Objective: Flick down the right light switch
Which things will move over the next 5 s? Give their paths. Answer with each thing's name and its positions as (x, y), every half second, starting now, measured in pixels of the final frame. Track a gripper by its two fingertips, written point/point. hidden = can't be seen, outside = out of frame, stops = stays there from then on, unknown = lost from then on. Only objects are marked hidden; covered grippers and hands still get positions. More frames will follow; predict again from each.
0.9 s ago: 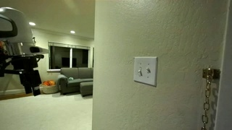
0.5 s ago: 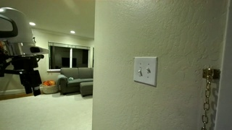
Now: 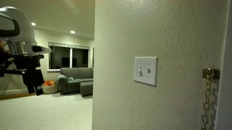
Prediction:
gripper: (40, 94)/(32, 93) (50, 95)/(43, 94) (67, 94)/(59, 93) (86, 92)/(77, 91) (96, 91)/(85, 89) (96, 91)/(85, 89) (110, 87)/(98, 86) (128, 88)/(115, 87) (140, 83)/(132, 82) (145, 70)/(139, 71) (146, 66)/(141, 66)

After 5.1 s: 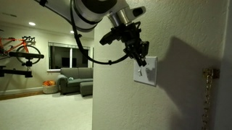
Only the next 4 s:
gripper: (145, 66)/(142, 66) (144, 69)/(143, 69) (146, 67)/(145, 67) (149, 67)/(148, 67) (149, 69)/(148, 69) (147, 74)/(146, 74) (142, 77)/(140, 77) (120, 88)/(112, 86) (102, 102)/(91, 97)

